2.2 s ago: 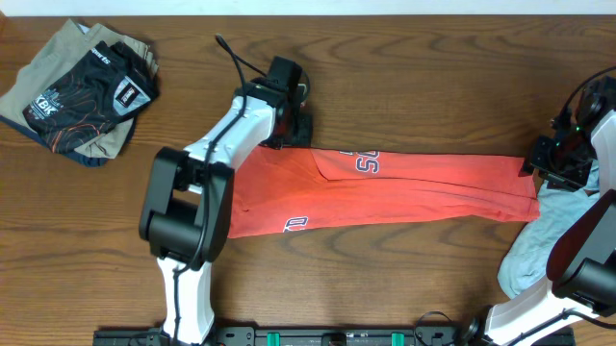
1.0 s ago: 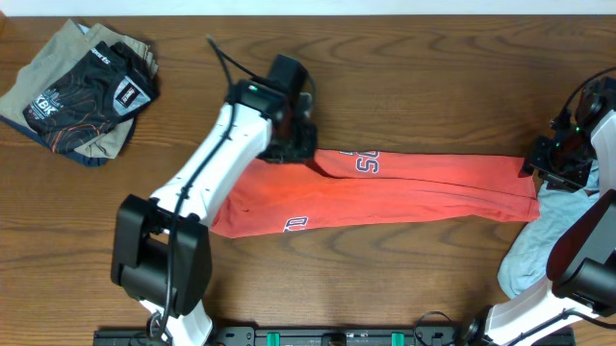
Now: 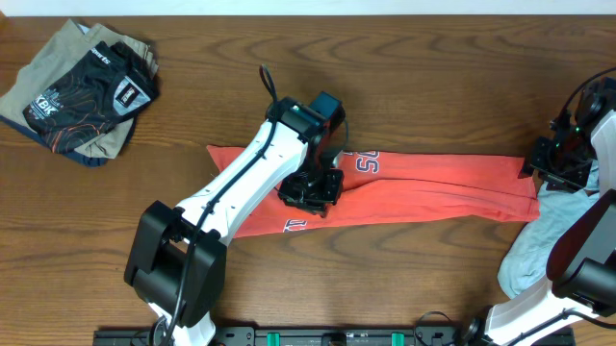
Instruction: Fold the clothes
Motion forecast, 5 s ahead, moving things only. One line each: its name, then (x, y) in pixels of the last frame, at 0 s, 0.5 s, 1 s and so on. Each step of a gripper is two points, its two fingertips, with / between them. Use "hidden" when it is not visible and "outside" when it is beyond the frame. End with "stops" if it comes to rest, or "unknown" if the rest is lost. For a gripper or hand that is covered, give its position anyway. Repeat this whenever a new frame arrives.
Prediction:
robot's left gripper: (323, 215)/(325, 215) (338, 154)/(341, 155) (283, 153)/(299, 157) (256, 167)/(275, 171) (272, 175)/(289, 178) (271, 177)/(272, 177) (231, 163)/(232, 163) (216, 170)/(228, 165) (206, 168)/(219, 163) stops
robot's right gripper: (521, 176)/(547, 186) (521, 175)/(547, 186) (521, 175)/(547, 186) (521, 175)/(548, 186) (521, 176)/(547, 187) (521, 176)/(547, 187) (521, 176)/(547, 187) (525, 178)/(557, 191) (522, 186)/(552, 194) (509, 184)/(537, 189) (518, 186)/(518, 186)

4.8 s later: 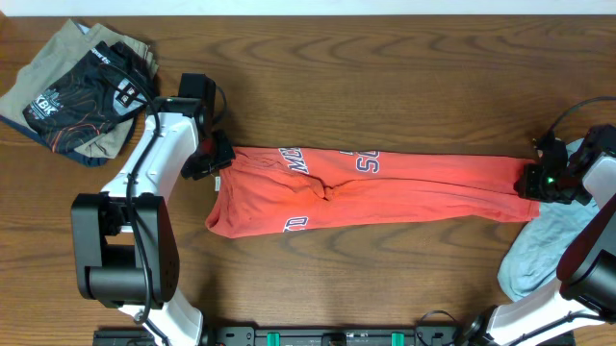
red printed T-shirt: (358, 189) (361, 187) (340, 189) (330, 190) (327, 190) (327, 190) (327, 190) (327, 192) stops
robot's left gripper: (207, 171)/(220, 166) (207, 174)/(219, 169) (207, 174)/(219, 169) (207, 174)/(219, 169) (205, 174)/(221, 168) (208, 181)/(229, 173) stops
robot's right gripper: (518, 186)/(519, 187) (527, 175)/(527, 175) (456, 162)/(456, 162) (388, 163)/(390, 162) (360, 171)/(387, 161) (379, 166)/(412, 159) (346, 189)/(377, 182) (365, 196)/(369, 195) (378, 198)/(378, 198) (357, 198)/(358, 198) (359, 200)/(383, 193)

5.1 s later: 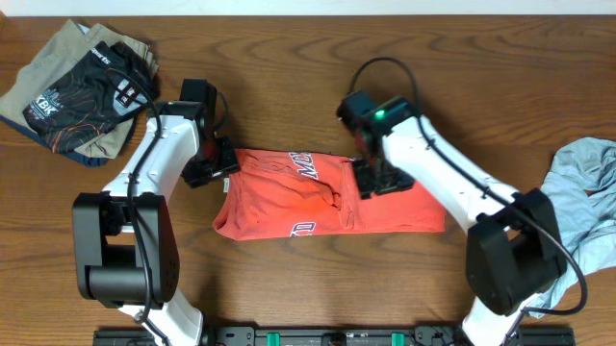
red printed T-shirt: (327, 196) (327, 196) (320, 192) (300, 185) (254, 176) (294, 183) (299, 187) (302, 189) (302, 189) (313, 185) (324, 180)
robot's left gripper: (207, 181)/(232, 172) (214, 189)/(242, 181) (246, 195)/(250, 194) (199, 164)/(200, 163) (194, 131)/(195, 130) (321, 167)/(322, 167) (308, 180)/(309, 180) (323, 193)/(341, 199) (282, 155)/(305, 160) (213, 139)/(236, 133) (216, 145)/(239, 139)
robot's right gripper: (372, 193)/(396, 189) (405, 180)/(431, 179) (406, 179)/(433, 179) (435, 177)/(463, 179) (457, 173)/(486, 176) (457, 171)/(487, 174) (450, 170)/(481, 171) (444, 169)/(475, 171) (392, 152)/(417, 153) (324, 161)/(346, 150) (363, 173)/(363, 173)

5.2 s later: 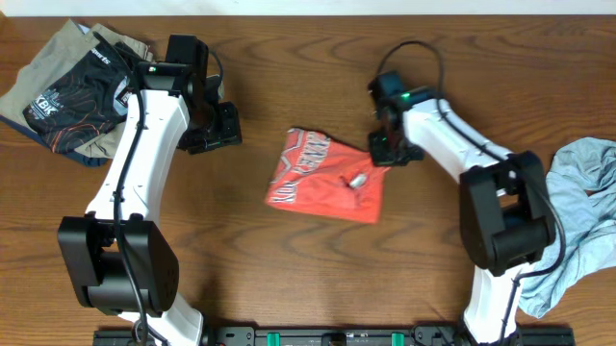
red printed T-shirt: (328, 178) (333, 178) (333, 178) (331, 178) (338, 183) (339, 184) (354, 185) (375, 186) (375, 186) (374, 182) (371, 172)
robot's left gripper: (216, 145)/(239, 140) (217, 141)/(241, 136) (217, 141)/(241, 136) (217, 141)/(241, 136) (217, 141)/(241, 136) (216, 141)/(243, 136) (223, 142)/(250, 137) (239, 122)/(268, 119) (298, 147)/(324, 150) (294, 190)/(320, 195) (285, 160)/(315, 162)
robot's right gripper: (390, 161)/(391, 161) (387, 158)/(408, 157) (348, 179)/(362, 176) (368, 221)/(368, 221) (398, 227)/(401, 227) (354, 173)/(360, 171) (368, 209)/(373, 208) (423, 173)/(437, 172) (411, 192)/(424, 192) (399, 183)/(410, 183) (394, 165)/(419, 164)

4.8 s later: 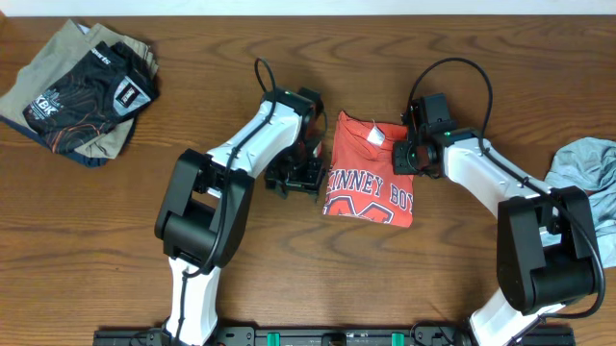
red printed T-shirt: (371, 172) (371, 172) (371, 172) (304, 128) (237, 85) (133, 61) (100, 78) (93, 84) (91, 86) (87, 88) (80, 91)
robot's left gripper: (287, 196)/(314, 200) (299, 123)/(331, 123) (328, 149)/(352, 144) (355, 159)/(356, 159) (260, 90)/(262, 90) (100, 45)/(102, 44) (53, 83)/(59, 79) outside/(17, 65) (22, 53)/(43, 31) (59, 107)/(74, 82) (23, 76)/(49, 46)
robot's right gripper: (394, 162)/(412, 162) (401, 147)/(431, 144) (407, 161)/(439, 158) (410, 162)/(439, 158) (424, 158)/(453, 157) (427, 157)/(456, 156) (427, 156)/(456, 157) (427, 157)/(456, 158) (428, 162)/(457, 163) (418, 173)/(466, 175) (411, 161)/(459, 164)

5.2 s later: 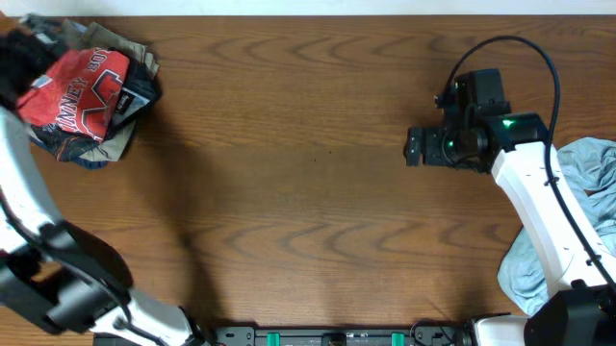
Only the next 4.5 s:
robot's left gripper: (42, 53)/(76, 25) (173, 154)/(221, 142) (161, 191)/(214, 182) (120, 239)/(185, 236) (109, 299)/(178, 298) (126, 314)/(190, 312) stops
robot's right gripper: (404, 147)/(450, 150) (430, 162)/(474, 175) (441, 197)/(489, 205) (471, 224)/(533, 219) (471, 260)/(534, 254) (467, 265)/(529, 259) (450, 218)/(513, 199) (440, 191)/(497, 180) (443, 195)/(498, 188) (443, 195)/(498, 188)

